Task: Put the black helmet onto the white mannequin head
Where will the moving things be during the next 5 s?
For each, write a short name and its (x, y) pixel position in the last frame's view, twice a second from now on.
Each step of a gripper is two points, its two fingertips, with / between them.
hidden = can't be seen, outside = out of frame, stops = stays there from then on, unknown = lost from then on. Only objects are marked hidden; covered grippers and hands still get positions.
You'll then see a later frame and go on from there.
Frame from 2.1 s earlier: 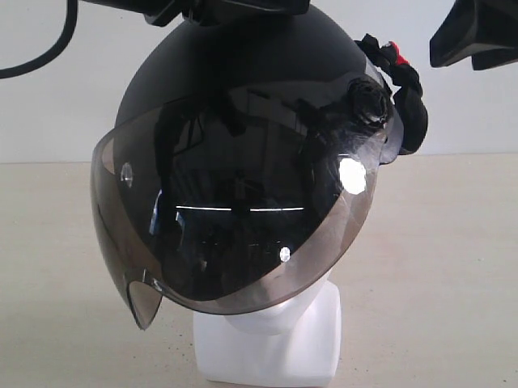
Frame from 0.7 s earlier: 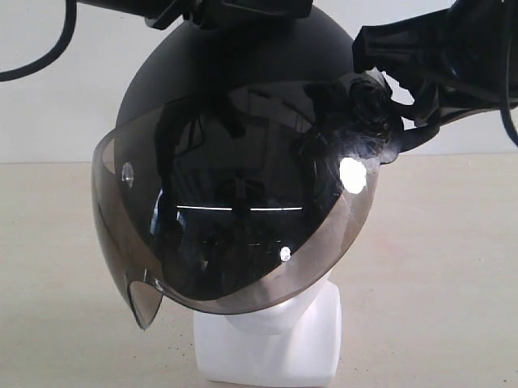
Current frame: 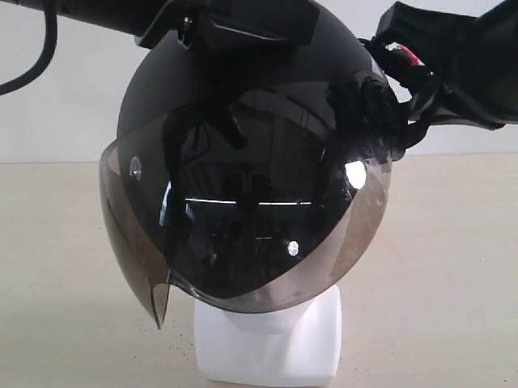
black helmet with tinted visor: (253, 158) (270, 150) (276, 148) (278, 148) (280, 146) (264, 150) stops
left gripper: (235, 69)/(210, 57) (255, 93)/(231, 81) (278, 103)/(254, 91) (289, 104)/(265, 91) (299, 101)/(275, 89) (287, 101)/(263, 91) (289, 99)/(265, 89) outside outside outside outside
right gripper: (398, 108)/(405, 139) (422, 124)/(429, 144) (429, 132)/(434, 154) (429, 132)/(434, 153) (428, 129)/(434, 150) (472, 67)/(486, 70) outside outside outside outside outside

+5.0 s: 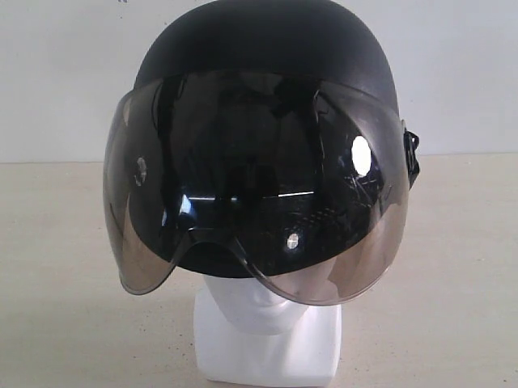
black helmet with tinted visor: (260, 150) (260, 150) (260, 150) (260, 150) (261, 154) (259, 154) (259, 154) (261, 157) (264, 167) stops
right gripper: outside outside outside outside (206, 55)/(227, 73) (195, 112)/(220, 137) (231, 31)/(250, 51) (194, 70)/(217, 89) (189, 121)/(212, 145) outside outside

